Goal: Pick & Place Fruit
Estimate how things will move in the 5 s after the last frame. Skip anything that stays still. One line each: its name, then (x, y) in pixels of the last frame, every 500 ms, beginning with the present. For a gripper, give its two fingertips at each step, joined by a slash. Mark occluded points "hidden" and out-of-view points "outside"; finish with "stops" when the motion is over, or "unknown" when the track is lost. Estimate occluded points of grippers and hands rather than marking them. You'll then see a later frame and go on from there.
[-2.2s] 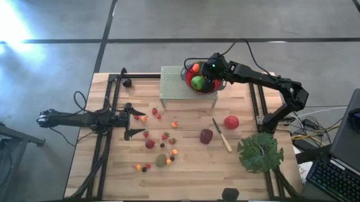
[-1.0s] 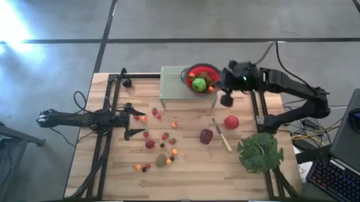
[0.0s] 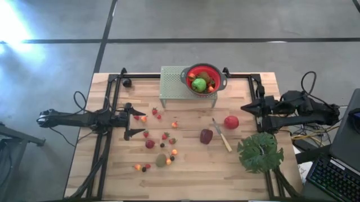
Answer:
robot's left gripper: (146, 115)/(146, 130) (146, 115)/(146, 130) (146, 116)/(146, 130) (145, 112)/(146, 127) (141, 102)/(146, 115) (129, 91)/(139, 101) (129, 93)/(139, 103) (122, 93)/(134, 99) (123, 94)/(131, 104) (123, 98)/(128, 110) (124, 101)/(127, 112)

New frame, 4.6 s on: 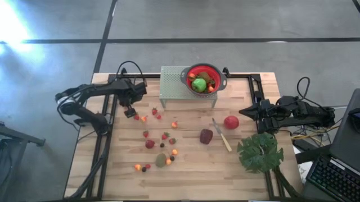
red strawberry: hidden hidden hidden hidden hidden hidden hidden (164, 84) (178, 82) (189, 80) (190, 81)
robot's left gripper: (123, 99)/(128, 110) (124, 102)/(127, 113) (124, 103)/(127, 111) (124, 103)/(126, 109) (125, 104)/(126, 107) (125, 104)/(126, 107) (133, 98)/(134, 101) (151, 86)/(153, 89) (180, 79)/(181, 83) (191, 77)/(192, 80) (192, 77)/(194, 80)

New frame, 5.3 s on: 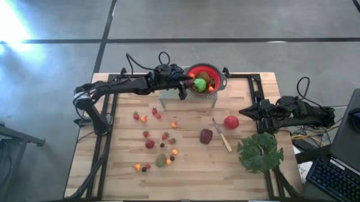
robot's left gripper: (191, 76)/(194, 82) (188, 76)/(190, 84) (172, 92)/(174, 100) (153, 103)/(156, 110) (149, 104)/(152, 111) (149, 105)/(152, 112) (152, 104)/(155, 111) (149, 104)/(152, 111) (152, 103)/(155, 110) (153, 106)/(155, 112) (155, 107)/(157, 113)

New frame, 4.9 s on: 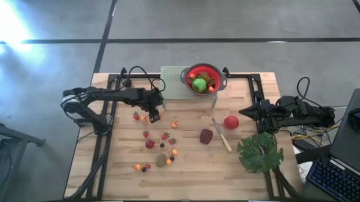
robot's left gripper: (155, 107)/(157, 113) (153, 105)/(155, 111) (152, 104)/(155, 111) (142, 106)/(146, 112) (132, 111)/(136, 117) (133, 112)/(138, 117) (136, 113)/(140, 118) (135, 113)/(140, 118) (136, 114)/(139, 118) (134, 114)/(137, 118) (139, 111)/(142, 115)

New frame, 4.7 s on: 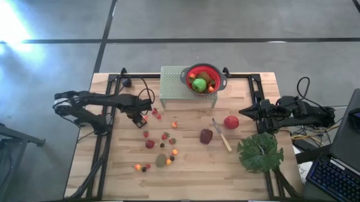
robot's left gripper: (134, 114)/(137, 117) (149, 108)/(152, 112) (178, 93)/(180, 98) (191, 85)/(193, 91) (194, 76)/(197, 81) (192, 75)/(195, 80) (191, 72)/(196, 80) (186, 77)/(190, 85) (175, 98)/(177, 108) (161, 115)/(162, 125) (151, 125)/(152, 135)

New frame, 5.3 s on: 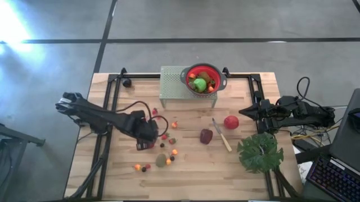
red strawberry: hidden hidden hidden hidden hidden hidden hidden (165, 131) (185, 114) (190, 93) (194, 73)
robot's left gripper: (146, 126)/(147, 135) (143, 124)/(143, 133) (147, 128)/(145, 136) (147, 129)/(143, 137) (149, 131)/(145, 138) (148, 132)/(146, 137) (148, 132)/(146, 137) (163, 124)/(162, 129) (188, 105)/(190, 112) (186, 74)/(189, 80) (192, 65)/(196, 70)

